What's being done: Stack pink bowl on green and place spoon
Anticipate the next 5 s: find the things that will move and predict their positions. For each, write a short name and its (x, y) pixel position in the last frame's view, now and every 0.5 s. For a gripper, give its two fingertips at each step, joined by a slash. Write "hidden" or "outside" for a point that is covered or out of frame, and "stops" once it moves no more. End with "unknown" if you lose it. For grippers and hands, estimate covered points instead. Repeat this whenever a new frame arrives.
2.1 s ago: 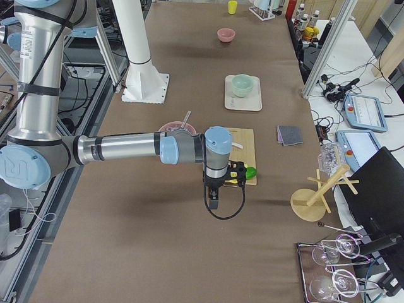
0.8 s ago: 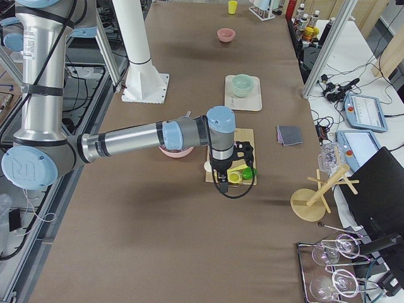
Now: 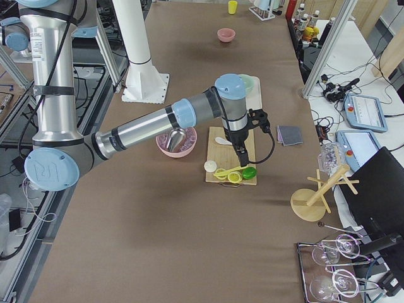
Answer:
small pink bowl: (226, 35) (226, 35) (226, 35) (226, 35) (226, 35) (226, 35) (227, 35) (229, 39) (234, 50) (239, 61) (242, 70)
robot's left gripper: outside outside (237, 1)/(233, 6) (232, 15)/(230, 20) (230, 24)/(227, 29) (229, 29)/(227, 32) (228, 31)/(228, 32) (231, 31)/(231, 31) (238, 38)/(238, 39) (238, 58)/(238, 58) (243, 67)/(243, 68)
robot's right gripper: (237, 147)/(244, 165) (235, 147)/(242, 165) (230, 146)/(237, 163) (229, 143)/(234, 159) stops

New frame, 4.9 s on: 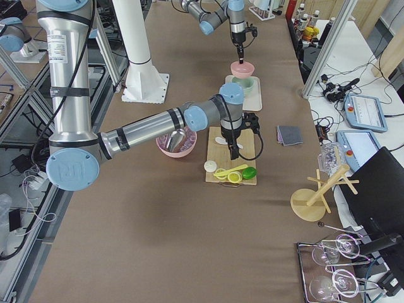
small pink bowl: (242, 69) (242, 73) (242, 76) (242, 80) stops
robot's left gripper: (242, 66)/(242, 66) (243, 70)/(243, 71) (241, 73)/(241, 74) (239, 75)/(239, 75) (239, 75)/(239, 75) (241, 74)/(241, 75) (241, 74)/(241, 75) (240, 71)/(241, 76) (240, 53)/(239, 59) (240, 18)/(236, 24) outside
robot's right gripper: (228, 142)/(233, 159) (228, 142)/(233, 158) (228, 142)/(233, 158) (228, 142)/(233, 159) (228, 142)/(233, 158) (228, 142)/(233, 159) (228, 142)/(233, 159) (228, 142)/(233, 159) (229, 140)/(234, 156) (232, 131)/(233, 146) (232, 124)/(231, 138)

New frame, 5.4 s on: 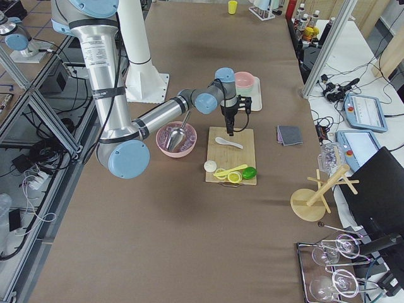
white spoon: (228, 143) (228, 143) (228, 143) (228, 143) (228, 143) (228, 143) (228, 143) (228, 141) (230, 135) (235, 113) (240, 91)
robot's right gripper: (233, 123)/(232, 135) (235, 129)/(233, 141) (237, 137)/(235, 149) (237, 142)/(236, 149) (238, 143)/(236, 150) (238, 142)/(236, 149) (238, 143)/(236, 149) (237, 144)/(237, 147) (240, 135)/(239, 138) (247, 106)/(247, 109) (251, 86)/(251, 88)

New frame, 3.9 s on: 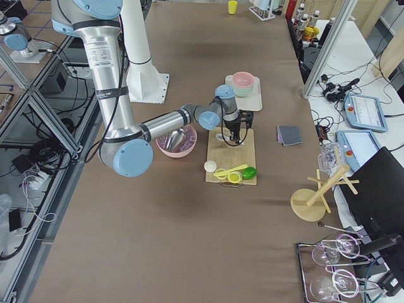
white spoon: (229, 139) (234, 117) (239, 95) (243, 78) (242, 77) (243, 79) (246, 83) hidden hidden hidden hidden
robot's right gripper: (239, 139)/(238, 142) (246, 112)/(246, 115) (250, 89)/(249, 91) (253, 79)/(252, 81) (250, 80)/(249, 81) (251, 81)/(250, 83) (255, 77)/(250, 86) (260, 84)/(258, 94) (261, 105)/(263, 117) (255, 144)/(261, 160) (225, 190)/(230, 211)

